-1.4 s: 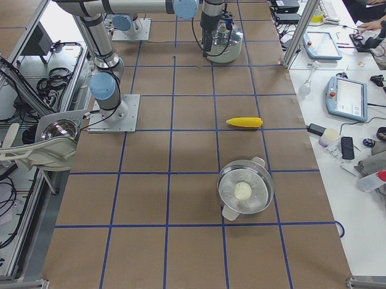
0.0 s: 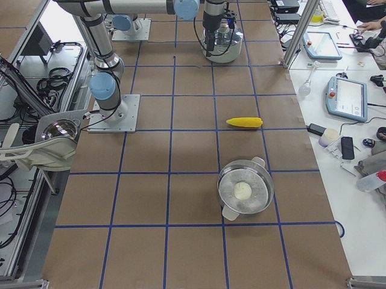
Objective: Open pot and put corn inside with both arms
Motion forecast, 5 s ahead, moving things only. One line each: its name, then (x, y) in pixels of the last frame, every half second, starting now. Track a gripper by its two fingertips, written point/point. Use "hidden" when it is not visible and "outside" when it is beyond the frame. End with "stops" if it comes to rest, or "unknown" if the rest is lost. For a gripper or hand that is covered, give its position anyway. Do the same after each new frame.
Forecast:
yellow corn cob: (245, 122) (245, 122) (245, 122) (245, 122) (245, 122) (245, 122) (245, 122) (245, 122) (245, 122) (247, 117) (249, 111)
glass pot lid: (223, 33) (223, 33) (223, 33) (223, 33) (223, 33) (223, 33) (223, 33) (223, 33) (223, 33) (225, 24) (228, 14)
right gripper: (209, 56)/(210, 50) (209, 56)/(210, 50) (209, 56)/(211, 50) (216, 57)/(217, 51) (229, 72)/(229, 66) (239, 101)/(239, 94) (242, 112)/(242, 106) (245, 124)/(245, 117) (244, 126)/(244, 120) (247, 121)/(247, 115) (249, 116)/(249, 109)
left gripper: outside outside outside outside outside (229, 20)/(227, 15) (227, 25)/(226, 21) (226, 31)/(224, 27) (224, 31)/(224, 27) (227, 22)/(226, 18) (230, 12)/(229, 8)

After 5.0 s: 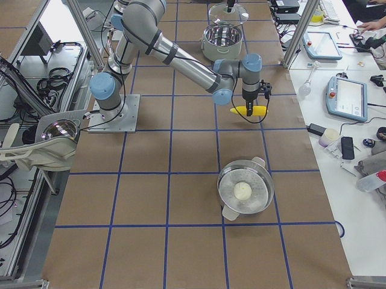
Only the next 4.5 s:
yellow corn cob: (249, 111) (248, 67) (238, 36) (228, 28) (226, 35) (224, 41) stops
glass pot lid: (228, 14) hidden hidden hidden hidden (212, 20) (212, 20) (212, 20) (213, 20) (215, 21)
right gripper: (249, 116)/(249, 109) (250, 71)/(248, 65) (239, 39)/(237, 34) (231, 29)/(229, 24) (232, 33)/(229, 28) (231, 37)/(228, 32) (226, 42)/(225, 36) (222, 46)/(222, 40) (215, 49)/(216, 43) (209, 51)/(210, 45)

